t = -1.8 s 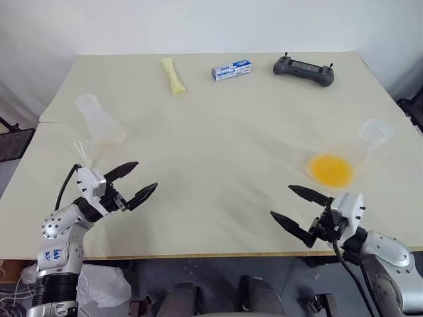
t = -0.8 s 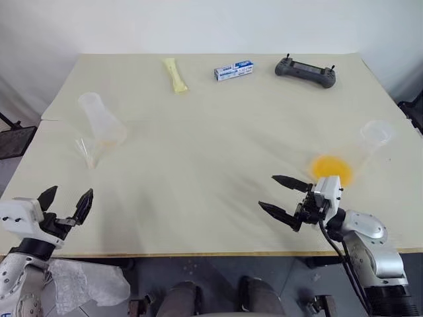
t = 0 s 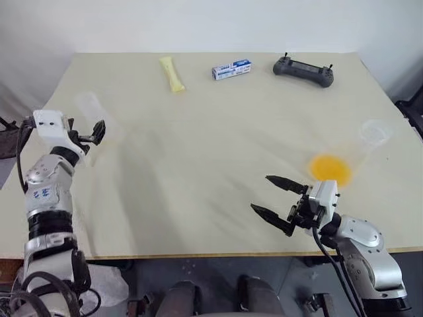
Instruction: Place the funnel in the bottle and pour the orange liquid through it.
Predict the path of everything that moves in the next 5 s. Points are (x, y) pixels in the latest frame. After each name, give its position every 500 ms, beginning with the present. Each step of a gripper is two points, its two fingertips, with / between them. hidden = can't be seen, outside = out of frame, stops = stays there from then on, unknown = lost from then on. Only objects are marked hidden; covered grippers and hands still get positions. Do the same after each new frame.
small translucent conical flask: (102, 121) (102, 121) (104, 120) (161, 120) (180, 134) (200, 148) (204, 151) (204, 151) (199, 151) (204, 151) (204, 151)
clear funnel: (82, 149) (82, 149) (82, 149) (78, 151) (79, 151) (79, 151) (73, 153) (59, 166) (62, 184) (78, 190) (82, 190)
left gripper: (73, 118)/(103, 120) (81, 108)/(112, 109) (83, 100)/(107, 99) (152, 94)/(176, 104) (176, 108)/(197, 127) (201, 123)/(218, 149) (202, 127)/(217, 153) (184, 135)/(196, 158) (102, 151)/(126, 168) (54, 191)/(87, 195) (69, 189)/(99, 193)
right gripper: (251, 204)/(266, 176) (249, 194)/(266, 168) (249, 192)/(266, 164) (253, 186)/(271, 160) (257, 189)/(276, 163) (262, 193)/(281, 166) (262, 194)/(281, 166) (261, 197)/(278, 168) (262, 197)/(276, 168) (258, 196)/(269, 167) (259, 198)/(271, 170)

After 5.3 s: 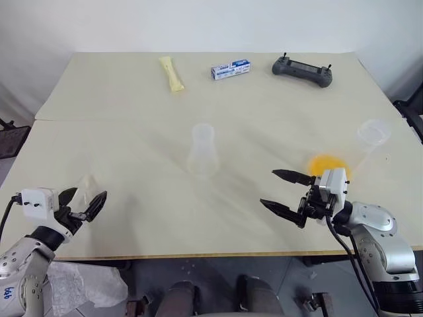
clear funnel: (85, 190) (93, 186) (98, 157) (134, 107) (174, 90) (184, 100) (188, 108) (199, 119) (203, 123) stops
left gripper: (78, 188)/(106, 192) (88, 187)/(95, 188) (96, 162)/(101, 164) (127, 115)/(130, 119) (165, 100)/(167, 104) (172, 103)/(174, 108) (175, 108)/(177, 112) (185, 116)/(186, 120) (192, 115)/(191, 123) (203, 105)/(192, 131) (207, 94)/(193, 132)
right gripper: (260, 199)/(272, 171) (261, 199)/(273, 170) (264, 196)/(277, 169) (272, 188)/(287, 158) (270, 184)/(286, 151) (267, 187)/(285, 156) (266, 191)/(285, 160) (266, 192)/(285, 161) (265, 194)/(285, 164) stops

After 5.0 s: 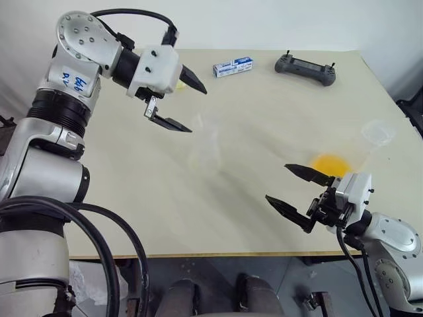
small translucent conical flask: (204, 151) (204, 151) (204, 151) (204, 151) (204, 151) (204, 151) (204, 151) (199, 151) (195, 151) stops
clear funnel: (205, 125) (205, 125) (205, 125) (205, 125) (205, 125) (205, 125) (203, 125) (198, 124) (194, 124) stops
large clear plastic bottle: (349, 155) (349, 155) (349, 155) (349, 155) (349, 155) (344, 148) (316, 115) (287, 97) (257, 79) (231, 72) (230, 75)
left gripper: (207, 94)/(193, 132) (174, 116)/(174, 150) (166, 147)/(170, 175) (171, 150)/(176, 178) (173, 153)/(179, 181) (173, 149)/(179, 178) (172, 140)/(176, 168) (166, 136)/(171, 162) (161, 131)/(167, 157) stops
right gripper: (265, 195)/(284, 165) (293, 189)/(322, 173) (318, 176)/(352, 169) (340, 157)/(374, 154) (348, 141)/(381, 140) (342, 124)/(374, 123) (305, 95)/(340, 88) (265, 83)/(287, 88) (226, 71)/(233, 89) (197, 72)/(203, 92) (195, 78)/(202, 97)

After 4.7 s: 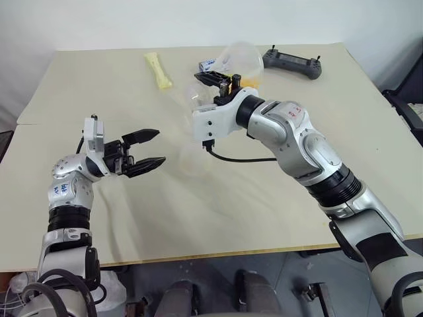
large clear plastic bottle: (229, 74) (230, 75) (229, 73) (229, 69) (228, 67) (227, 64) (226, 62) (223, 59) (221, 59) (220, 60) (218, 61)
left gripper: (160, 131)/(166, 158) (161, 131)/(167, 157) (163, 131)/(169, 158) (163, 131)/(168, 157) (156, 130)/(161, 157) (156, 129)/(161, 155) (155, 128)/(160, 153) stops
right gripper: (194, 75)/(200, 95) (196, 80)/(203, 98) (194, 80)/(203, 98) (194, 79)/(203, 98) (192, 79)/(202, 97) (192, 77)/(202, 95) (191, 75)/(202, 93) (190, 74)/(200, 92) (187, 75)/(198, 93) (185, 77)/(197, 94) (183, 79)/(196, 96)

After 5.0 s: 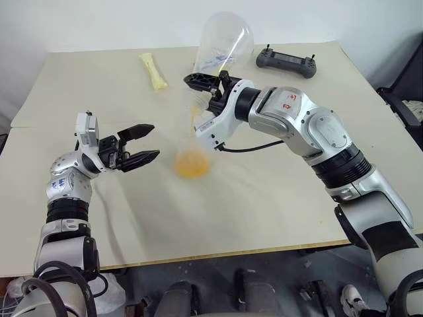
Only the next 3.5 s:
large clear plastic bottle: (218, 61) (216, 60) (217, 64) (229, 72) (270, 90) (296, 120) (308, 134) (311, 134)
right gripper: (183, 79)/(196, 96) (181, 80)/(193, 97) (182, 79)/(194, 97) (199, 80)/(211, 85) (249, 77)/(279, 65) (287, 98)/(317, 93) (303, 104)/(333, 100) (297, 102)/(326, 85)

